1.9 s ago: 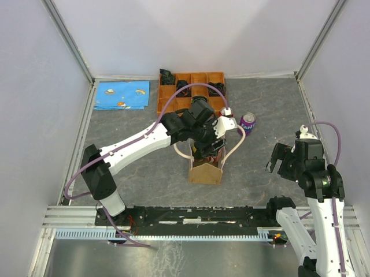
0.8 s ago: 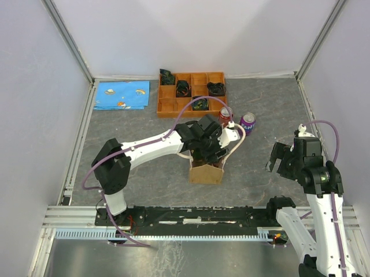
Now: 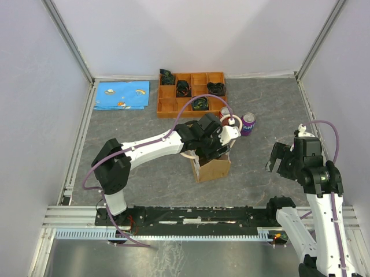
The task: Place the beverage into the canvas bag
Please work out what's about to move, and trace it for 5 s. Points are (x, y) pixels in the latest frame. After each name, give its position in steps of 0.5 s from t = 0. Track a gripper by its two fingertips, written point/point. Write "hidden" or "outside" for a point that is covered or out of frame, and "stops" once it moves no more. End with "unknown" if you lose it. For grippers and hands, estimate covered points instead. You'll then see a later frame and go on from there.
purple soda can: (247, 124) (247, 124) (247, 124) (247, 124) (247, 124) (247, 124) (247, 125) (248, 126) (250, 130) (250, 131) (252, 119)
robot's left gripper: (214, 142)/(219, 155) (214, 137)/(221, 155) (219, 131)/(227, 150) (200, 109)/(212, 128) (174, 119)/(189, 128) (172, 122)/(187, 130) (172, 122)/(188, 131) (174, 124)/(189, 132) stops
robot's right gripper: (267, 165)/(289, 172) (267, 165)/(289, 172) (266, 163)/(288, 170) (257, 125)/(276, 131) (247, 116)/(264, 121) (241, 118)/(258, 122) (242, 119)/(258, 122) (243, 121)/(257, 123) (243, 126)/(259, 128) (243, 131)/(259, 133) (245, 127)/(259, 129)

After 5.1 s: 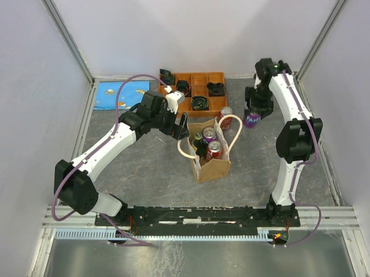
purple soda can: (252, 117) (241, 99) (222, 132) (206, 147) (204, 152) (205, 156) (204, 158) (203, 159) stops
robot's left gripper: (174, 126)/(189, 134) (179, 137)/(188, 144) (182, 150)/(182, 150) (181, 150)/(181, 150) (181, 150)/(181, 150) (180, 150)/(181, 150) (179, 151)/(180, 151) (179, 151)/(180, 152) (176, 150)/(183, 158) (178, 146)/(184, 155) (178, 147)/(184, 156)
robot's right gripper: (246, 116)/(260, 118) (237, 99)/(253, 102) (217, 136)/(233, 136) (200, 148)/(216, 144) (198, 154)/(213, 150) (198, 163)/(213, 159) (195, 165)/(210, 161) (194, 165)/(209, 162) (192, 165)/(209, 160) (192, 157)/(210, 152) (199, 128)/(218, 126)

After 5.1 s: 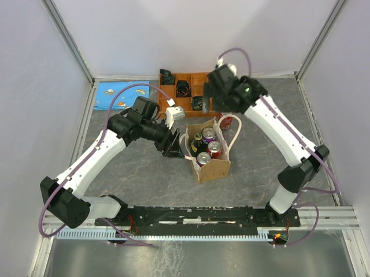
red soda can: (225, 118) (225, 118) (225, 118) (225, 118) (226, 118) (231, 115) (244, 106) (254, 102) (247, 106) (238, 116) (236, 115)
robot's left gripper: (178, 147)/(184, 157) (180, 134)/(186, 152) (173, 135)/(180, 154) (173, 137)/(180, 155) (173, 137)/(180, 155) (172, 126)/(181, 145) (199, 129)/(201, 152) (207, 153)/(205, 175) (208, 157)/(206, 178) (208, 158)/(207, 179) (209, 149)/(209, 172)
robot's right gripper: (208, 108)/(228, 108) (228, 101)/(246, 103) (220, 107)/(237, 109) (218, 113)/(235, 114) (220, 118)/(232, 118) (222, 118)/(235, 119) (242, 102)/(256, 104) (251, 96)/(266, 101) (245, 103)/(259, 108) (237, 112)/(251, 116) (236, 112)/(249, 116)

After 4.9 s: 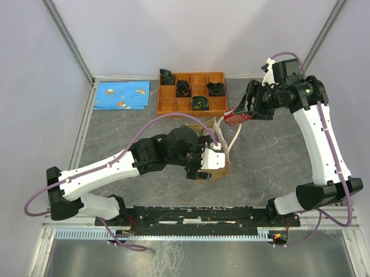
red soda can: (236, 115) (236, 115) (237, 120) (230, 127) (226, 135) (225, 143) (224, 150) (225, 155) (222, 159) stops
robot's left gripper: (209, 149)/(209, 172) (212, 153)/(213, 175) (203, 159)/(205, 179) (208, 163)/(209, 184) (211, 171)/(210, 192) (211, 172)/(210, 193) (211, 172)/(209, 193) (212, 163)/(211, 186) (183, 129)/(192, 149) (175, 127)/(187, 144) (175, 128)/(188, 144)
robot's right gripper: (236, 112)/(250, 116) (236, 112)/(249, 116) (237, 118)/(250, 122) (229, 125)/(242, 127) (224, 139)/(238, 140) (219, 145)/(234, 145) (217, 155)/(231, 153) (216, 158)/(231, 156) (215, 159)/(230, 157) (215, 160)/(230, 158) (214, 163)/(228, 160)

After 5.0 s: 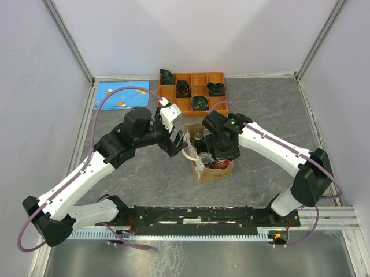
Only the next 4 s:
purple soda can: (205, 160) (202, 159) (197, 157) stops
red soda can: (221, 162) (219, 158) (215, 155) (215, 157) stops
robot's left gripper: (175, 128)/(188, 143) (177, 130)/(189, 146) (178, 133)/(189, 149) stops
robot's right gripper: (214, 163)/(229, 160) (212, 159)/(227, 156) (208, 154)/(223, 151) (207, 156)/(222, 153) (207, 160)/(221, 157) (207, 162)/(221, 160) (205, 162)/(222, 159) (203, 156)/(221, 153) (203, 145)/(222, 141)

